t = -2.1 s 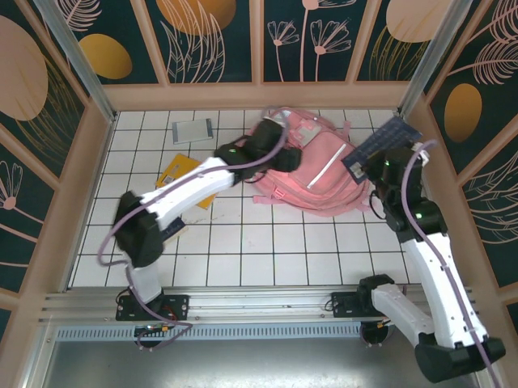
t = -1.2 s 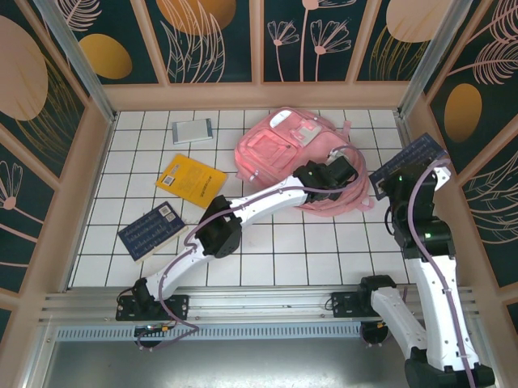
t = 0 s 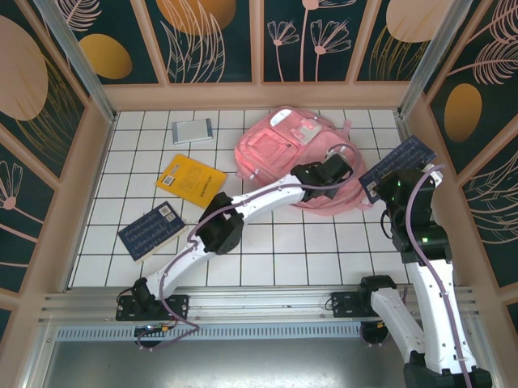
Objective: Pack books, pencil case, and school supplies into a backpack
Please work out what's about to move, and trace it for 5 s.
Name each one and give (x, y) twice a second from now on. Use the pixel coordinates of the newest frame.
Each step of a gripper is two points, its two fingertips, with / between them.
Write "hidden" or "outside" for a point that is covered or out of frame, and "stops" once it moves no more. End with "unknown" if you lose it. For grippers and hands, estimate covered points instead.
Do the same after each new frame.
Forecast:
pink backpack: (302, 161) (300, 158) (296, 157) (291, 158) (290, 156) (285, 152) (285, 152) (292, 158) stops
dark blue book: (397, 170) (398, 168) (375, 167) (331, 161) (319, 150) hidden (291, 141) hidden hidden hidden hidden
robot's left gripper: (328, 177)/(329, 178) (320, 154)/(321, 154) (298, 132)/(298, 132) (291, 129)/(292, 129) (291, 129)/(292, 129) (280, 120)/(280, 119) (279, 119)/(279, 119) (297, 136)/(297, 136) (296, 151)/(308, 151) (182, 170)/(196, 156) (176, 194)/(184, 175)
robot's right gripper: (399, 172)/(401, 174) (403, 169)/(404, 171) (376, 174)/(377, 176) (335, 161)/(335, 163) (310, 141)/(311, 143) (290, 126)/(293, 135) (319, 133)/(323, 145) (379, 123)/(384, 138) (348, 117)/(357, 128) (227, 132)/(240, 134) (197, 155)/(212, 154)

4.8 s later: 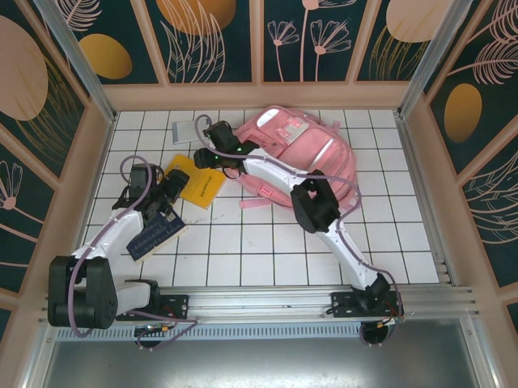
yellow book: (191, 181) (191, 181) (193, 182) (201, 187) (201, 186) (202, 183) (206, 153) (206, 153) (211, 156) (218, 158) (225, 156)
robot's left gripper: (175, 195)/(185, 176) (178, 196)/(185, 177) (180, 193)/(186, 174) (182, 192)/(191, 174) (188, 195)/(198, 177) (183, 183)/(194, 165) (183, 173)/(190, 155) (193, 155)/(194, 148) (191, 147)/(191, 145) (203, 148)/(202, 146) (208, 147)/(208, 145)
robot's right gripper: (200, 152)/(213, 152) (197, 155)/(214, 154) (200, 168)/(216, 166) (212, 178)/(223, 180) (207, 175)/(213, 178) (210, 173)/(212, 174) (217, 139)/(219, 140) (222, 148)/(223, 150) (226, 140)/(234, 150) (226, 147)/(238, 162) (234, 143)/(237, 152)

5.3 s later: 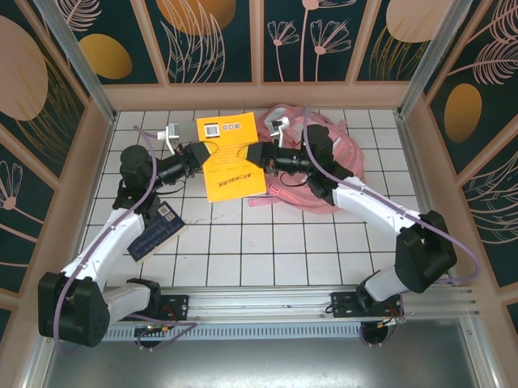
pink backpack: (301, 158) (301, 158) (299, 158) (299, 158) (299, 158) (299, 158) (297, 159) (292, 158) (287, 158) stops
yellow book: (231, 157) (360, 149) (414, 167) (414, 171) (410, 174) (408, 174) (407, 174) (381, 176) (337, 171) (310, 155) hidden
robot's left gripper: (217, 147)/(217, 145) (260, 131)/(274, 129) (318, 150)/(339, 156) (322, 161)/(342, 167) (321, 165)/(341, 173) (325, 167)/(334, 171) (327, 166)/(328, 166) (298, 120)/(298, 120) (288, 125)/(288, 125) stops
robot's right gripper: (241, 147)/(242, 149) (365, 141)/(367, 145) (419, 164)/(421, 168) (417, 171)/(419, 175) (414, 174)/(417, 178) (411, 173)/(414, 177) (410, 173)/(413, 177) (397, 171)/(399, 175) (343, 168)/(344, 171) (312, 148)/(313, 151) (279, 135)/(280, 137)

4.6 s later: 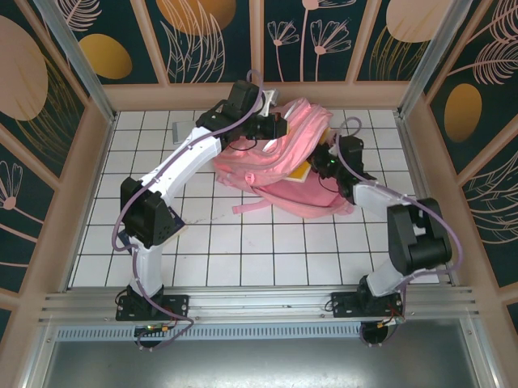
dark blue book: (152, 231) (152, 231) (152, 231) (152, 231) (152, 231) (152, 231) (152, 231) (152, 231) (151, 230) (175, 225) (214, 222)
robot's left gripper: (288, 126)/(289, 126) (285, 121)/(285, 121) (282, 118)/(282, 118) (276, 125)/(287, 122) (178, 153)/(195, 139) (128, 233)/(144, 206) (127, 251)/(137, 223) (132, 255)/(141, 228) (132, 254)/(142, 228) (133, 226)/(147, 201) (168, 198)/(183, 184)
robot's right gripper: (307, 145)/(308, 148) (275, 132)/(277, 137) (301, 120)/(307, 134) (353, 128)/(360, 145) (281, 132)/(296, 139) (178, 195)/(193, 194) (175, 211)/(188, 212) (172, 214)/(182, 217) (173, 216)/(174, 216) (197, 213)/(197, 213) (233, 208)/(233, 208)

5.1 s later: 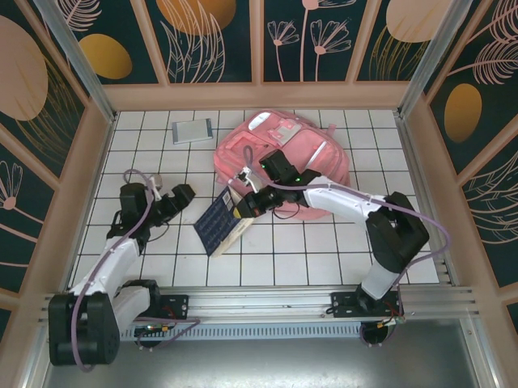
dark blue book: (222, 221) (227, 232) (244, 228) (249, 230) (249, 234) (247, 235) (245, 238) (247, 236) (246, 232) (248, 228) (241, 198)
robot's left gripper: (180, 200)/(193, 187) (201, 208)/(213, 196) (231, 214)/(235, 203) (237, 219)/(239, 207) (235, 216)/(242, 205) (236, 217)/(242, 206) (226, 210)/(238, 202) (229, 225)/(239, 216) (238, 220)/(239, 216) (240, 214)/(240, 213) (231, 186)/(231, 186)
robot's right gripper: (235, 209)/(236, 209) (242, 218)/(242, 218) (253, 201)/(253, 201) (260, 199)/(261, 199) (273, 211)/(282, 217) (261, 215)/(265, 217) (258, 215)/(258, 215) (256, 209)/(256, 209) (261, 207)/(262, 207) (265, 203)/(270, 206) (255, 197)/(270, 203)

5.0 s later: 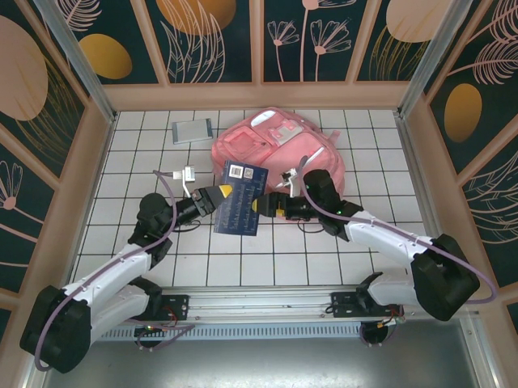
dark blue book: (241, 198) (245, 196) (259, 188) (330, 165) (377, 165) (372, 171) (372, 175) hidden hidden hidden hidden
robot's left gripper: (231, 187)/(231, 186) (231, 181)/(231, 181) (234, 178)/(234, 178) (249, 153)/(267, 153) (286, 164)/(304, 169) (303, 170)/(314, 174) (309, 170)/(310, 170) (286, 130)/(286, 130) (282, 121)/(282, 121) stops
robot's right gripper: (255, 197)/(270, 203) (256, 189)/(259, 192) (264, 188)/(264, 188) (348, 161)/(349, 162) (387, 165)/(388, 167) (381, 172)/(382, 174) (382, 176)/(382, 178) (383, 179)/(383, 180) (325, 171)/(326, 172) (294, 155)/(294, 156) (277, 141)/(281, 151)

